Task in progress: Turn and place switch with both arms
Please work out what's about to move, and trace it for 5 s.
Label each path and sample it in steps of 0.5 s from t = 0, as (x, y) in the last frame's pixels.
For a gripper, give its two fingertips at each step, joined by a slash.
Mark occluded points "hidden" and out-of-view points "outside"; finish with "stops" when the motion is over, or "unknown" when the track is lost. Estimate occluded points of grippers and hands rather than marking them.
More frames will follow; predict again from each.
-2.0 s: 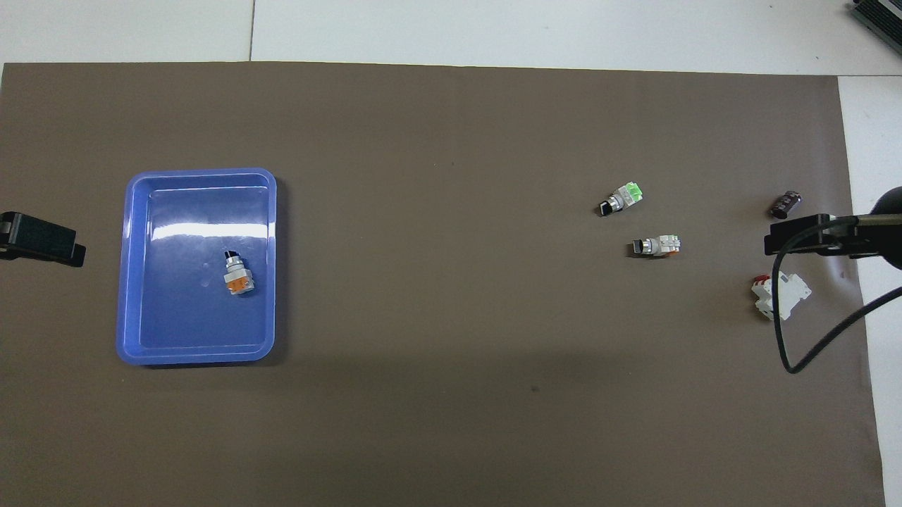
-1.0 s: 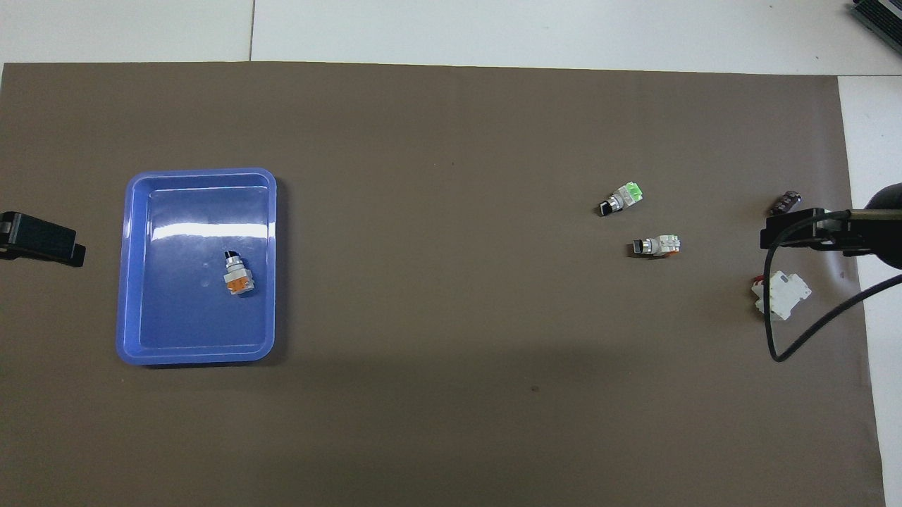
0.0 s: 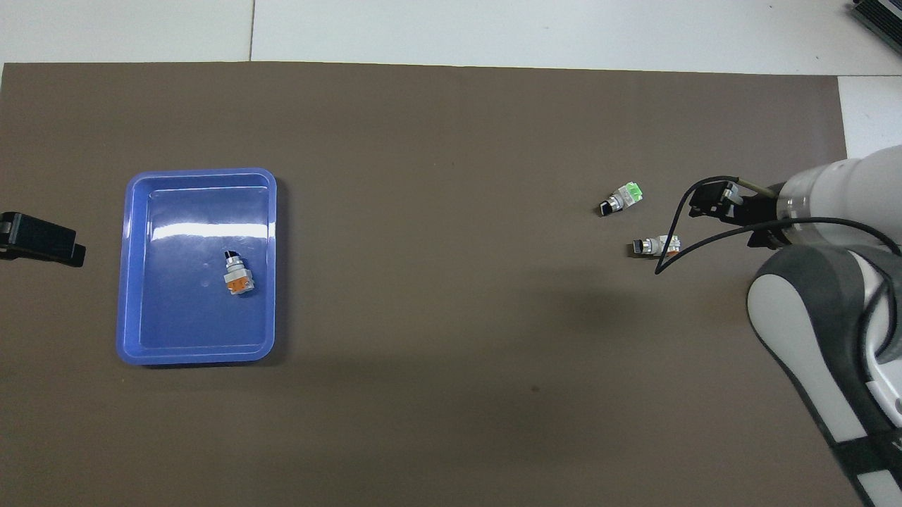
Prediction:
white and green rotary switch: (657, 246) (657, 246) (657, 246) (657, 246) (656, 247) (656, 249) (647, 256) (574, 248) (494, 261) (444, 293) (377, 292)
robot's left gripper: (74, 255)/outside (74, 255)/outside (74, 255)/outside (74, 255)/outside (74, 255)/outside (74, 255)/outside (74, 255)/outside (74, 255)/outside (74, 255)/outside (75, 259)/outside (113, 263)/(34, 260)
robot's right gripper: (737, 238)/(684, 210) (732, 236)/(682, 207) (718, 247)/(680, 205) (681, 265)/(657, 220) (674, 269)/(652, 224) (670, 267)/(653, 235) (657, 267)/(648, 252) (575, 263)/(570, 243) (470, 283)/(469, 259) (424, 325)/(424, 295) (343, 326)/(343, 294)

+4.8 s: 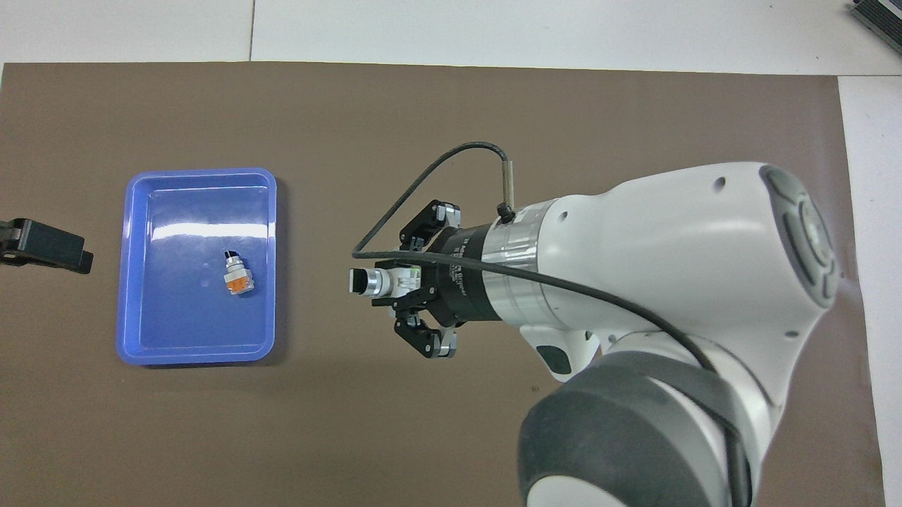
white and green rotary switch: (388, 282) (360, 308) (344, 325) stops
robot's left gripper: (82, 262)/outside (151, 263)/(86, 263) (198, 281)/(156, 282) (237, 330)/(209, 333) (293, 326)/(267, 332) (298, 333)/(278, 338) (327, 328)/(307, 334) (323, 327)/(307, 333) (315, 332)/(302, 337) (321, 327)/(307, 332) (322, 329)/(317, 331)
robot's right gripper: (387, 302)/(388, 272) (343, 340)/(342, 309) stops

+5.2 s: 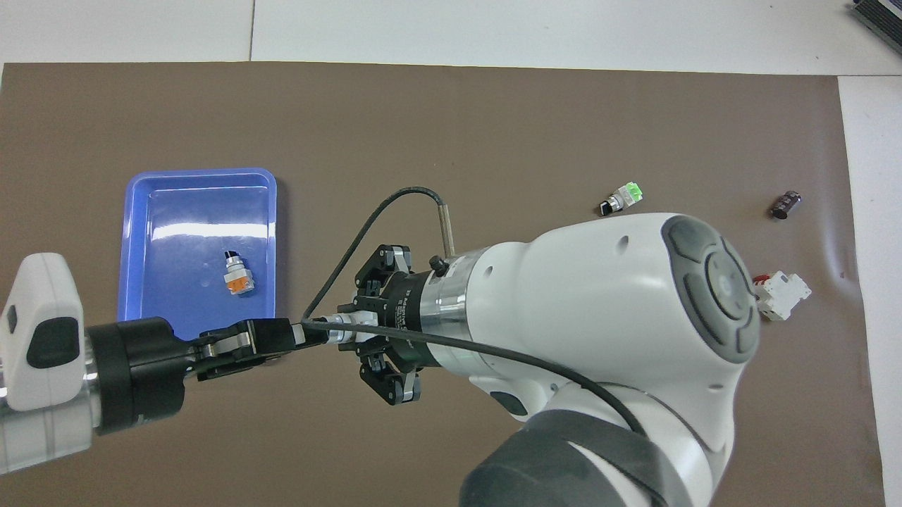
white and green rotary switch: (347, 327) (349, 323) (355, 314) (355, 314) (355, 314) (355, 314) (355, 312) (355, 308) (342, 294) (294, 256) (254, 237)
robot's left gripper: (322, 329)/(318, 331) (322, 326)/(319, 331) (327, 311)/(327, 320) (326, 310)/(329, 320) (325, 310)/(329, 319) (325, 310)/(329, 319) (325, 310)/(328, 319) (324, 308)/(328, 317) (289, 282)/(293, 291) (254, 248)/(257, 256) (223, 235)/(225, 242)
robot's right gripper: (348, 345)/(347, 314) (349, 344)/(347, 312) (355, 331)/(353, 299) (356, 330)/(354, 298) (356, 330)/(354, 299) (355, 330)/(354, 299) (355, 330)/(353, 299) (368, 361)/(358, 298) (455, 379)/(426, 292) (588, 310)/(540, 240) (677, 261)/(607, 224)

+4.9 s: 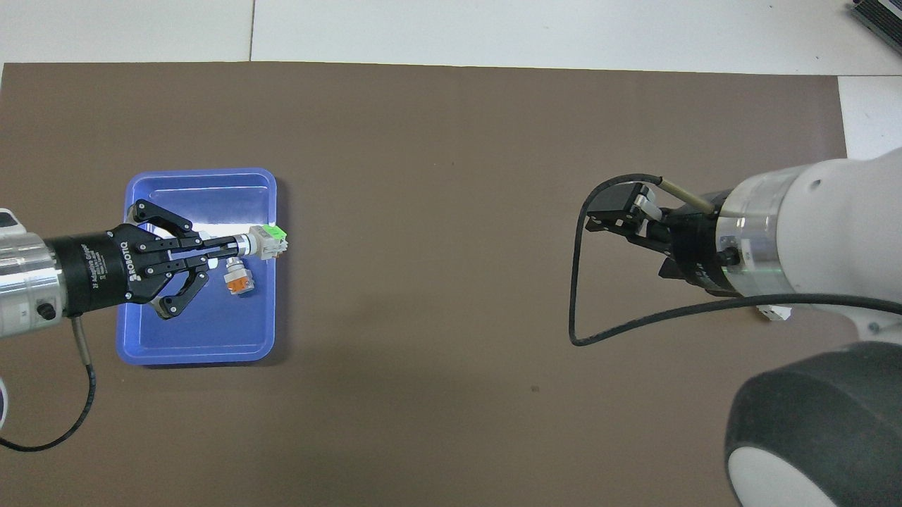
white and green rotary switch: (261, 242) (234, 223) (215, 222) (210, 235) (177, 303) (185, 317) (196, 311) (210, 304) (222, 302) stops
robot's left gripper: (229, 241)/(231, 248) (207, 218)/(208, 225) (190, 210)/(189, 216) (181, 243)/(178, 248) (152, 296)/(148, 300) (160, 307)/(156, 309) (176, 303)/(173, 304) (192, 295)/(188, 295) (202, 287)/(188, 289) (188, 252)/(149, 255) (171, 249)/(119, 240)
robot's right gripper: (661, 268)/(595, 224) (702, 229)/(630, 206) (665, 188)/(608, 174) (688, 174)/(630, 171) (759, 176)/(691, 165) (841, 216)/(756, 198) (867, 240)/(785, 218) (881, 239)/(798, 227) (878, 248)/(795, 237) (885, 253)/(802, 240) (873, 236)/(792, 224)

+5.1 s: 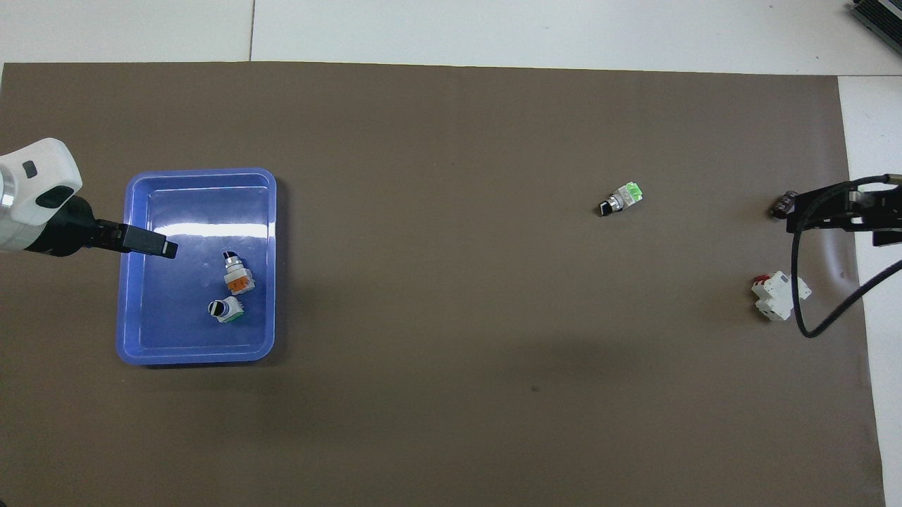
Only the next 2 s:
robot's left gripper: (170, 249)/(115, 237) (111, 220)/(37, 201) (36, 251)/outside (25, 281)/outside (51, 278)/outside

